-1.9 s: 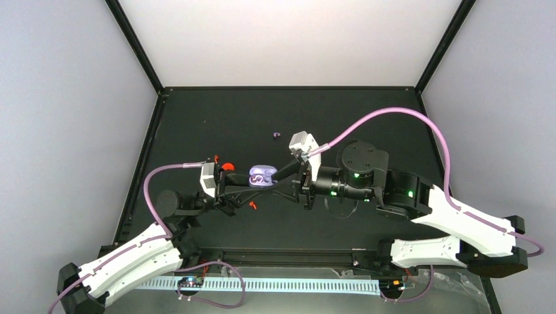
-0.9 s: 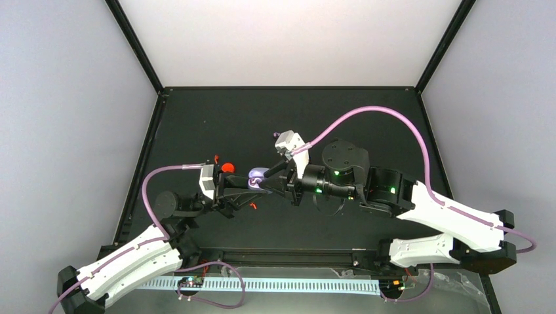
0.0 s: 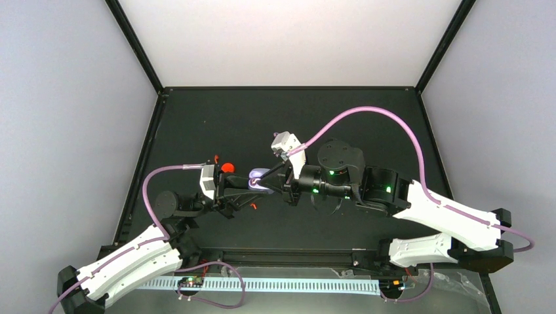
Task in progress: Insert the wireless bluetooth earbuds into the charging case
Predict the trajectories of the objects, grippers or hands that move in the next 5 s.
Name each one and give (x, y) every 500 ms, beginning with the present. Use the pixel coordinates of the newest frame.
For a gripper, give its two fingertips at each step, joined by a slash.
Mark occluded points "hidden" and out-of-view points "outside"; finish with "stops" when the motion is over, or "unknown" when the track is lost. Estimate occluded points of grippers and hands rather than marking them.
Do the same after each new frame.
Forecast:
lavender charging case: (261, 180) (263, 182) (265, 184) (267, 186) (268, 192) (269, 193) (270, 193) (269, 193) (270, 192) (270, 191) (262, 195)
purple earbud: (255, 181) (256, 182) (259, 182) (261, 185) (264, 189) (265, 191) (264, 193) (263, 193) (263, 193) (263, 193) (255, 198)
left gripper: (258, 182)/(261, 193) (260, 183)/(263, 195) (261, 185)/(264, 197) (263, 187)/(265, 199) (264, 192)/(266, 205) (266, 194)/(267, 206) (267, 194)/(268, 206) (266, 194)/(268, 206) (266, 193)/(268, 205) (267, 193)/(268, 205) (258, 197)/(261, 208)
right gripper: (260, 178)/(258, 183) (260, 180)/(260, 183) (263, 180)/(263, 183) (264, 182)/(264, 186) (267, 186)/(268, 190) (268, 188)/(269, 191) (266, 190)/(267, 193) (267, 189)/(267, 193) (265, 190)/(266, 194) (277, 175)/(273, 195) (309, 149)/(295, 165)

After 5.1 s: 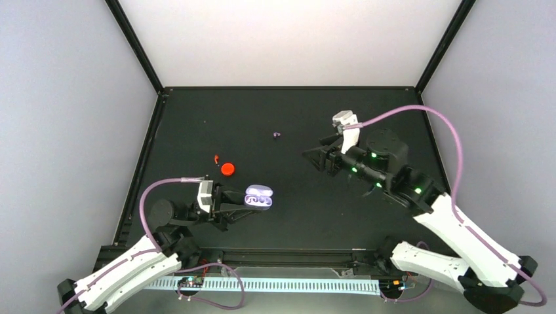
purple earbud: (276, 135) (276, 135) (276, 135) (276, 135) (276, 135) (276, 135) (277, 137) (282, 145) (287, 153) (290, 159) (290, 159)
right gripper: (320, 141)/(302, 154) (306, 133)/(301, 140) (288, 114)/(284, 120) (279, 115)/(276, 122) (278, 122)/(276, 129) (277, 125)/(277, 133) (277, 131)/(278, 139) (288, 144)/(289, 155) (298, 157)/(300, 170) (300, 159)/(301, 173) (288, 147)/(287, 158)

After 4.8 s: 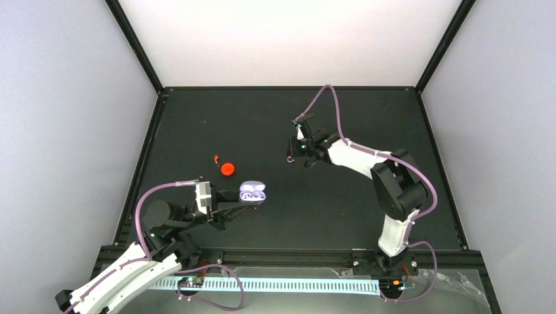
lavender charging case: (252, 193) (250, 193) (249, 193) (250, 193) (250, 193) (250, 193) (250, 193) (250, 193) (250, 193) (250, 188) (254, 174)
purple earbud: (246, 196) (244, 197) (243, 197) (244, 197) (244, 197) (244, 197) (244, 197) (244, 197) (244, 197) (245, 192) (249, 179)
left gripper: (249, 195)/(253, 206) (247, 196)/(251, 206) (247, 196)/(250, 206) (248, 196)/(251, 206) (248, 196)/(251, 206) (248, 196)/(251, 206) (248, 196)/(251, 206) (248, 196)/(251, 206) (248, 196)/(251, 206) (248, 192)/(252, 201) (251, 179)/(256, 188)
right gripper: (289, 146)/(288, 157) (286, 148)/(285, 159) (283, 151)/(282, 161) (277, 154)/(276, 165) (284, 132)/(286, 142) (286, 144)/(289, 154) (283, 150)/(288, 159) (284, 155)/(289, 162) (286, 159)/(291, 164) (291, 145)/(293, 150) (288, 145)/(287, 151)

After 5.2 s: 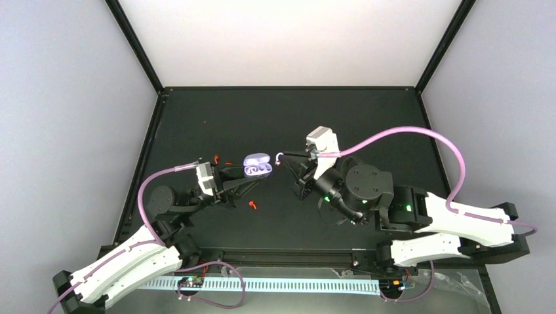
lavender charging case: (257, 165) (254, 165) (249, 167) (247, 167) (246, 165) (245, 163) (244, 161) (243, 160) (240, 156) (236, 154) (238, 159)
purple earbud: (252, 170) (247, 170) (243, 172) (241, 173) (240, 171) (239, 169) (238, 168) (237, 166) (234, 163) (231, 161) (232, 166)
purple earbud: (279, 158) (266, 157) (260, 160) (258, 162) (256, 161) (254, 162) (252, 161) (250, 160) (250, 160) (255, 156) (255, 151)
left gripper: (254, 169)/(260, 179) (250, 169)/(256, 179) (246, 171)/(252, 181) (244, 171)/(250, 181) (242, 169)/(249, 179) (241, 167)/(248, 177) (240, 166)/(247, 175) (239, 164)/(246, 174) (237, 161)/(244, 170) (234, 160)/(242, 168) (235, 164)/(243, 173)
right gripper: (281, 154)/(281, 159) (269, 153)/(269, 158) (263, 157)/(262, 162) (261, 158)/(260, 163) (259, 157)/(257, 162) (258, 157)/(255, 162) (256, 156)/(253, 161) (254, 153)/(252, 158) (254, 154)/(252, 159) (258, 152)/(257, 157) (259, 147)/(257, 152)

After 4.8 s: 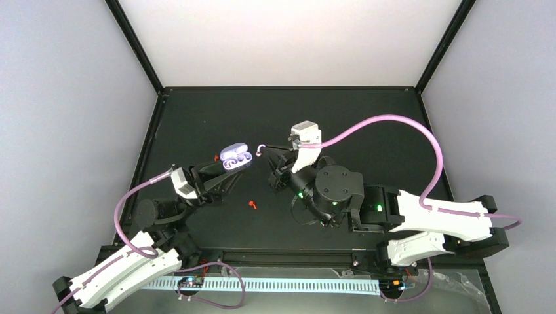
purple earbud: (260, 150) (249, 154) (247, 156) (246, 158) (246, 157) (246, 157) (247, 159) (246, 160) (246, 160) (248, 161) (250, 163)
right gripper: (263, 146)/(262, 151) (253, 150)/(249, 154) (251, 153)/(248, 157) (250, 153)/(247, 158) (250, 152)/(247, 157) (251, 152)/(247, 157) (252, 153)/(248, 158) (252, 153)/(248, 157) (252, 153)/(249, 157) (257, 153)/(254, 158) (273, 151)/(263, 159)

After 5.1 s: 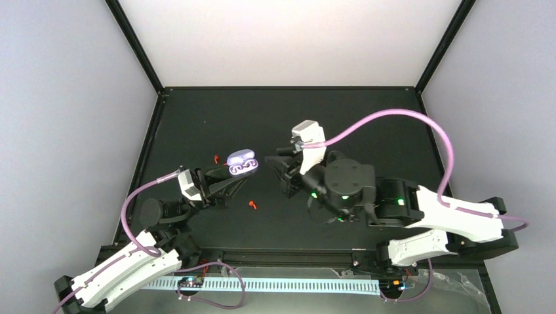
lavender charging case: (242, 162) (249, 183) (252, 194) stops
purple earbud: (236, 169) (242, 187) (245, 198) stops
purple earbud: (250, 164) (256, 186) (259, 198) stops
left gripper: (239, 167)/(246, 177) (245, 186)/(249, 197) (249, 195)/(251, 208) stops
right gripper: (276, 151)/(265, 160) (282, 171)/(275, 189) (270, 198)/(268, 211) (264, 200)/(263, 208) (261, 199)/(260, 207) (258, 199)/(257, 206) (255, 200)/(255, 206) (257, 199)/(257, 206) (267, 187)/(267, 199) (264, 191)/(264, 201) (263, 192)/(262, 201)

